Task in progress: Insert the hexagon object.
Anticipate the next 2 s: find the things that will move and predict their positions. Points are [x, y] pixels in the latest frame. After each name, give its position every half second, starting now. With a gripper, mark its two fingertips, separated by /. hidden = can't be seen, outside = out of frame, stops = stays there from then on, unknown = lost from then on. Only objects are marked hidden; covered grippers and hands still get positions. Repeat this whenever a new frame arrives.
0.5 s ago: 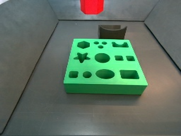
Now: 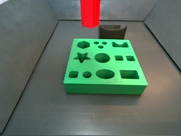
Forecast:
red hexagonal peg: [90, 10] [88, 17] [87, 25] [85, 33] [84, 41]
robot gripper: outside outside outside [77, 28]/[92, 34] [76, 37]/[91, 42]

